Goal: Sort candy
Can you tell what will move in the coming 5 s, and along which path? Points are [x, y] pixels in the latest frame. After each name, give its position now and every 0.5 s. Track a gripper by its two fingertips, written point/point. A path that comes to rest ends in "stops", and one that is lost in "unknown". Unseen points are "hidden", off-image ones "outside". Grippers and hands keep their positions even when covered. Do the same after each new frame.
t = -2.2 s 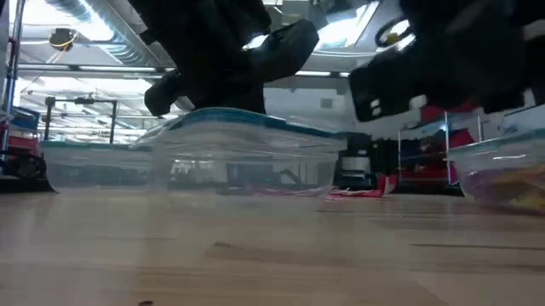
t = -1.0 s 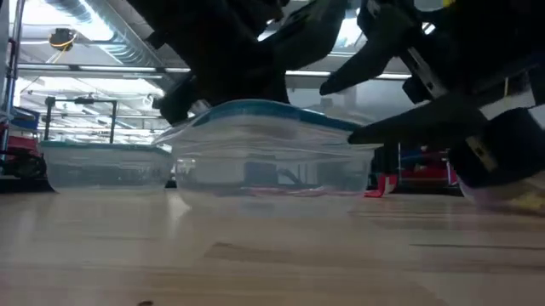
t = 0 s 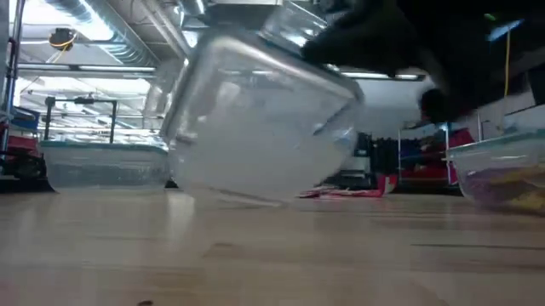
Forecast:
clear plastic container: [262, 126] [248, 112] [264, 110] [273, 106] [273, 136] [270, 172] stops
clear lid with teal seal: [260, 105] [252, 91] [269, 73] [281, 57] [290, 68] [306, 83] [368, 71] [436, 72] [509, 116] [508, 121] [508, 126]
left gripper: outside outside [285, 100]/[267, 57] [257, 130]/[230, 73] [243, 160]/[216, 102] [239, 190]/[214, 125] [230, 192]/[222, 157] [224, 193]/[230, 182] [227, 181]/[233, 170] [218, 140]/[225, 130] [209, 99]/[216, 89]
right gripper: [305, 47]/[301, 56] [268, 8]/[266, 16] [280, 15]/[278, 25] [292, 27]/[291, 37] [298, 37]/[299, 47] [318, 32]/[320, 41] [411, 14]/[416, 18] [485, 0]/[492, 0] outside outside outside

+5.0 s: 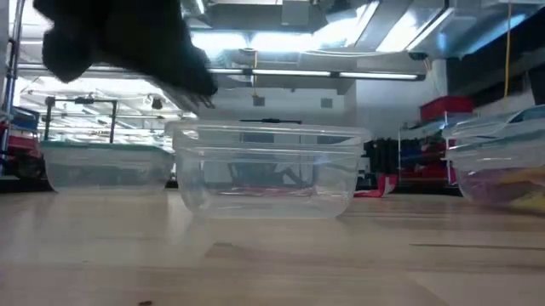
clear plastic container: [267, 170] [237, 170] [207, 169] [195, 169] [195, 169] [195, 169] [217, 170] [240, 170] [215, 164] [221, 169] [224, 171]
red wrapped candy: [360, 193] [360, 193] [360, 193] [360, 193] [360, 193] [338, 153] [287, 114] [236, 111] [213, 174] [209, 194] [209, 196]
left gripper: [209, 99]/[216, 89] [196, 72]/[201, 64] [182, 45]/[186, 39] [141, 66]/[146, 62] [120, 104]/[127, 100] [117, 123]/[123, 119] [136, 129]/[143, 124] [167, 130]/[174, 124] [170, 131]/[176, 125] [161, 108]/[167, 103] [133, 126]/[140, 121]
right gripper: outside outside [339, 163]/[354, 166] [346, 180]/[359, 184] [355, 193]/[362, 196] [329, 145]/[334, 148] [280, 99]/[284, 105] [232, 86]/[236, 96] [195, 105]/[206, 123] [262, 114]/[277, 124] [323, 164]/[337, 167]

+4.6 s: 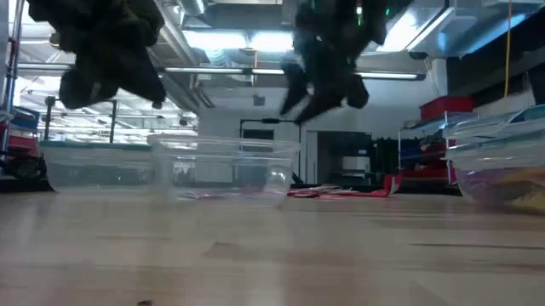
red wrapped candy: [339, 193] [339, 193] [342, 192] [341, 169] [284, 119] [227, 150] [228, 194] stops
red wrapped candy: [317, 190] [317, 190] [317, 188] [317, 190] [317, 190] [317, 190] [317, 190] [318, 190] [319, 190] [317, 179] [317, 170]
left gripper: [159, 103]/[165, 97] [127, 132]/[134, 127] [139, 130]/[146, 126] [143, 130]/[149, 124] [134, 134]/[141, 129] [137, 133]/[144, 127] [139, 132]/[146, 127] [140, 131]/[147, 126] stops
right gripper: [281, 115]/[296, 123] [333, 177]/[347, 178] [349, 193]/[354, 195] [344, 172]/[349, 174] [284, 125]/[288, 129] [224, 117]/[231, 125] [269, 116]/[281, 125] [294, 142]/[305, 149] [308, 176]/[319, 179] [314, 178]/[321, 180] [314, 170]/[318, 172]

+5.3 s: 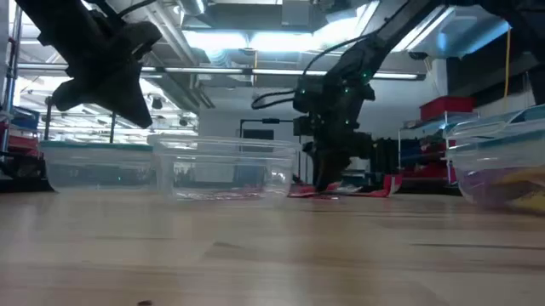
red wrapped candy: [322, 187] [313, 154] [232, 103] [220, 194] stops
dark wrapped candy stick: [337, 190] [336, 191] [336, 191] [336, 191] [336, 191] [339, 188] [286, 114] [232, 173] [221, 192] stops
right gripper: [317, 189]/[321, 191] [304, 150]/[308, 152] [232, 105]/[236, 110] [249, 116]/[261, 128] [323, 174]/[334, 178] [336, 185]/[342, 187] [288, 118]/[293, 121] [247, 113]/[256, 119] [294, 137]/[303, 143] [325, 174]/[334, 177] [331, 191]/[338, 193]

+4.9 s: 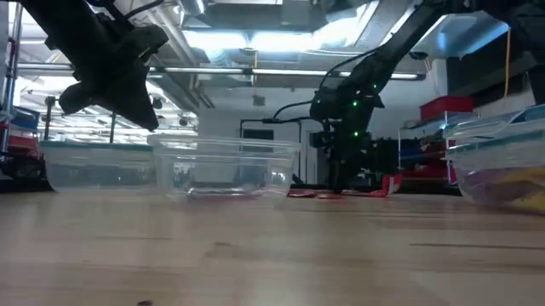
yellow wrapped candy stick: [336, 192] [337, 190] [304, 133] [264, 74] [225, 161] [217, 187] stops
red wrapped candy stick: [297, 190] [297, 190] [297, 190] [297, 190] [297, 190] [297, 190] [297, 190] [297, 190] [299, 190] [302, 185] [278, 140]
left gripper: [152, 131]/[158, 126] [152, 131]/[158, 126] [153, 131]/[159, 126] [161, 121]/[167, 116] [152, 113]/[158, 107] [152, 110]/[158, 105] [156, 110]/[162, 104] stops
right gripper: [330, 190]/[337, 193] [336, 191]/[340, 193] [302, 132]/[306, 135] [263, 78]/[266, 83] [233, 73]/[241, 80] [257, 106]/[264, 111] [290, 145]/[293, 147] [304, 175]/[309, 177] [313, 189]/[318, 190] [316, 189]/[321, 190] [294, 151]/[298, 154]

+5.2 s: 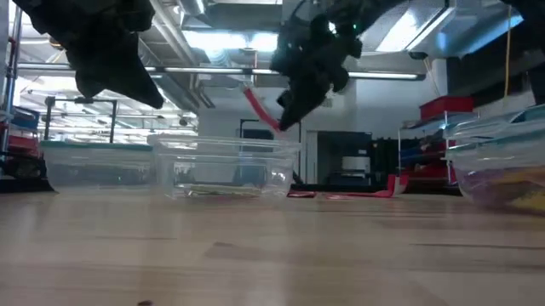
red wrapped candy stick: [261, 111] [230, 184] [228, 191] stops
right gripper: [279, 127]/[283, 130] [250, 127]/[256, 130] [274, 138]/[278, 140] [262, 163]/[268, 166] [266, 178]/[274, 180] [270, 184]/[277, 186] [272, 187]/[280, 189] [268, 183]/[276, 184] [260, 174]/[267, 177] [269, 180]/[277, 182] [283, 183]/[290, 185]

